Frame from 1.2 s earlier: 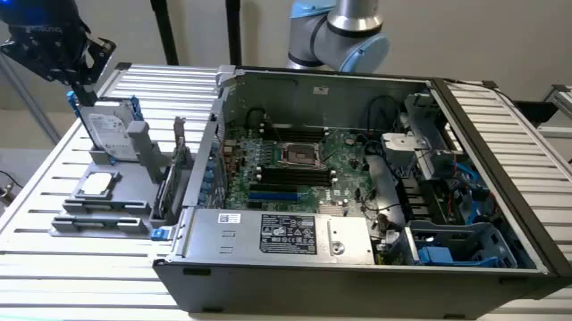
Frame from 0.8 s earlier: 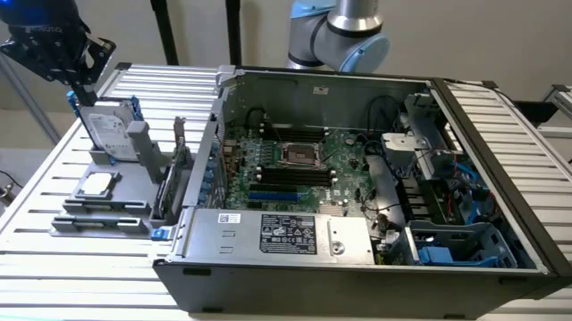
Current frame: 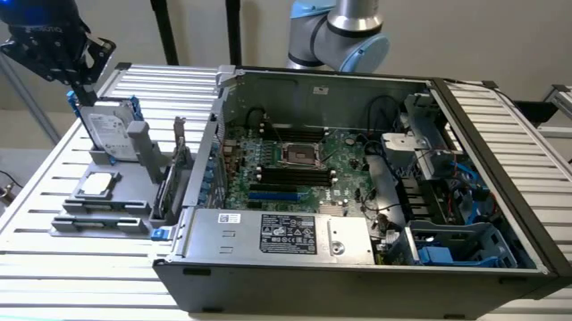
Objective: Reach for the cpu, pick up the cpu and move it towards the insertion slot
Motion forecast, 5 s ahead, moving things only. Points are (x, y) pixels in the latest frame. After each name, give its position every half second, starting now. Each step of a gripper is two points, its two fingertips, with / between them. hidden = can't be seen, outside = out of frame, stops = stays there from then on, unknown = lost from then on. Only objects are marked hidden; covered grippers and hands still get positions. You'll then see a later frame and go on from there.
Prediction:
black two-finger gripper: (86, 103)/(92, 103) (79, 104)/(86, 104) (71, 104)/(79, 104) (64, 104)/(73, 104) (57, 104)/(67, 104) (53, 105)/(68, 106) (49, 107)/(72, 109) (46, 108)/(75, 111) (42, 110)/(79, 113) (43, 115)/(79, 119) (45, 121)/(80, 124)

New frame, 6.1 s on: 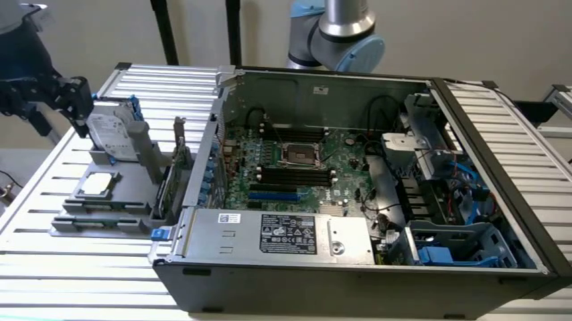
black two-finger gripper: (47, 133)/(82, 136) (50, 138)/(85, 140) (53, 142)/(88, 145) (55, 147)/(91, 150) (58, 152)/(94, 154) (62, 156)/(97, 159) (64, 159)/(98, 162) (67, 163)/(100, 165) (70, 167)/(102, 169) (72, 170)/(104, 172) (74, 174)/(106, 175)

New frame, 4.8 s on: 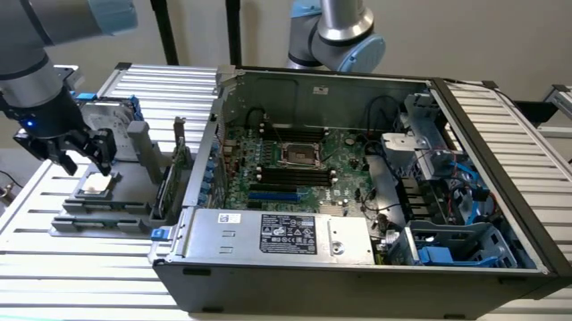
black two-finger gripper: (73, 172)/(105, 174) (75, 176)/(107, 178) (78, 179)/(109, 181) (80, 182)/(111, 184) stops

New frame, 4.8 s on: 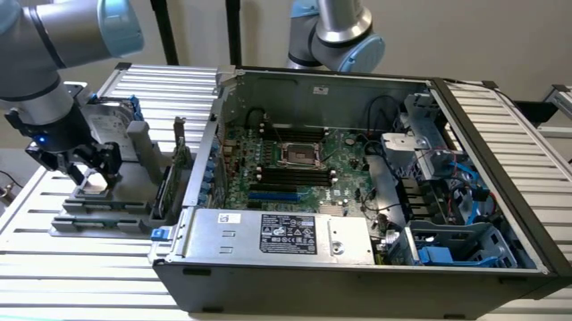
silver square CPU: (97, 183) (97, 183) (97, 183) (97, 183) (97, 183) (97, 183) (95, 179) (92, 175) (90, 166) (87, 157) (84, 148)
black two-finger gripper: (81, 183)/(111, 185) (82, 183)/(111, 185) (82, 183)/(111, 185) (82, 183)/(111, 185) (84, 183)/(110, 185) (85, 184)/(109, 185) (84, 180)/(107, 182) (81, 176)/(105, 178) (78, 168)/(103, 170) (74, 159)/(101, 161) (71, 149)/(98, 152)

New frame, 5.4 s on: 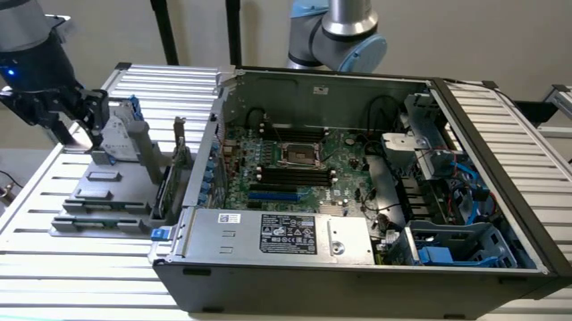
silver square CPU: (82, 140) (90, 131) (98, 123) (105, 114) (113, 105) (123, 100) (139, 98) (157, 97) (172, 97) (188, 97) (204, 97)
black two-finger gripper: (68, 142)/(97, 144) (75, 133)/(105, 136) (83, 124)/(113, 127) (90, 114)/(122, 118) (97, 105)/(130, 110) (107, 100)/(140, 105) (122, 98)/(156, 102) (140, 96)/(174, 101) (156, 97)/(189, 100) (171, 97)/(205, 100) (187, 98)/(221, 101)

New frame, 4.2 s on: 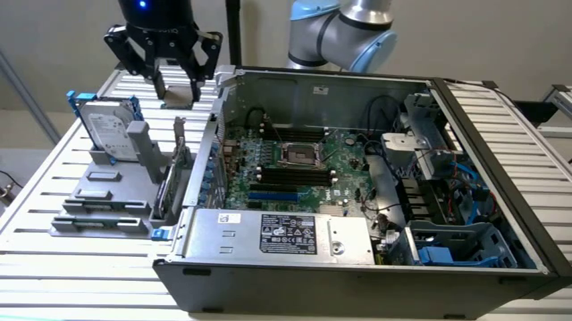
silver square CPU: (179, 96) (194, 97) (210, 97) (225, 98) (241, 98) (256, 98) (271, 98) (286, 98) (295, 95) (303, 91) (309, 88)
black two-finger gripper: (162, 97)/(196, 100) (177, 98)/(211, 100) (193, 98)/(227, 101) (208, 98)/(242, 101) (224, 99)/(258, 102) (239, 99)/(273, 102) (254, 100)/(287, 102) (270, 100)/(302, 102) (279, 97)/(311, 99) (288, 93)/(318, 96) (294, 90)/(323, 93)

